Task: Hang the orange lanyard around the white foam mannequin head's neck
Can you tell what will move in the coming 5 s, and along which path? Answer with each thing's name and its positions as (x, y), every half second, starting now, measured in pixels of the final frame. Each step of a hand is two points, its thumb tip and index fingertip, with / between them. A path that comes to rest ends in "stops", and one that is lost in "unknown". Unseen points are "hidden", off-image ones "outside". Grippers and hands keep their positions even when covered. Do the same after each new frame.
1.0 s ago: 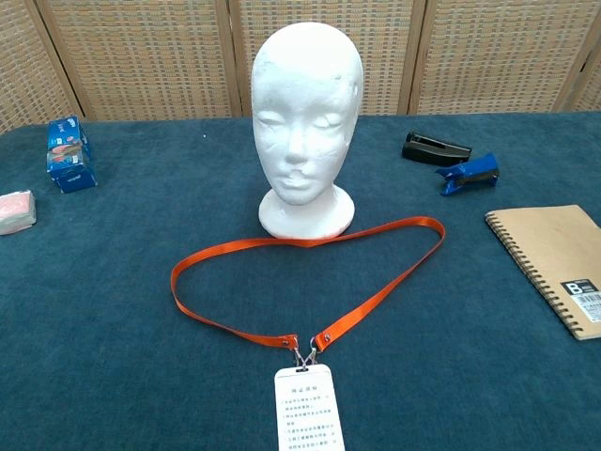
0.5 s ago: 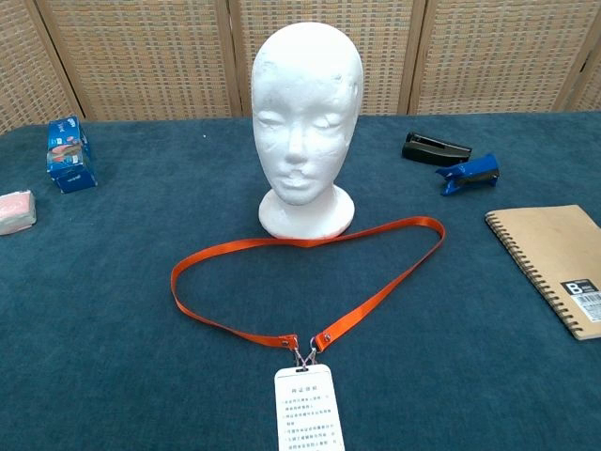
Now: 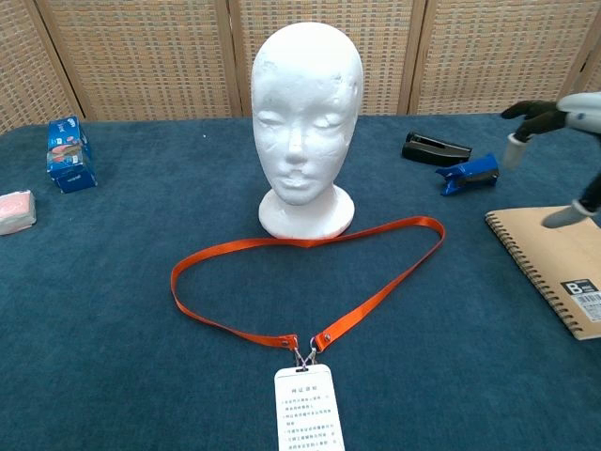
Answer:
orange lanyard with white badge: (307, 334) (307, 334) (307, 334) (308, 334) (312, 334) (319, 334) (321, 335) (320, 333) (320, 334) (320, 334) (314, 320)
left robot hand: outside outside outside outside outside (0, 179)/(21, 108) (118, 226)/(143, 176) (205, 243)/(220, 223) (223, 258)/(232, 248) (224, 256)/(230, 248) (209, 224)/(213, 217)
right robot hand: (545, 223)/(508, 166) (450, 220)/(436, 193) (412, 224)/(407, 212) (415, 225)/(415, 220) (424, 220)/(424, 216) (444, 218)/(444, 215) (447, 221)/(446, 217) (443, 217)/(442, 213) (445, 219)/(445, 216) (447, 221)/(446, 217) (443, 199)/(441, 194)

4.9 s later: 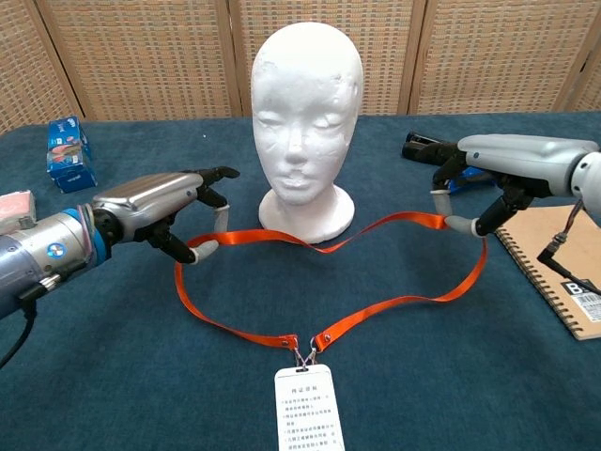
orange lanyard with white badge: (317, 332) (303, 273) (291, 180) (286, 137) (289, 145) (294, 215) (295, 230) stops
left robot hand: (216, 243)/(220, 237) (182, 145)/(186, 135) (170, 53)/(173, 42) (179, 17)/(179, 7) (193, 42)/(197, 30) (190, 48)/(195, 6) (84, 80)/(80, 0) outside outside outside outside
right robot hand: (446, 220)/(445, 215) (429, 117)/(426, 110) (420, 30)/(416, 27) (422, 0)/(418, 0) (421, 0)/(417, 0) (429, 33)/(425, 0) (534, 36)/(528, 0) (541, 151)/(491, 118) (411, 244)/(361, 221) (315, 287)/(277, 272) (292, 300)/(262, 294)

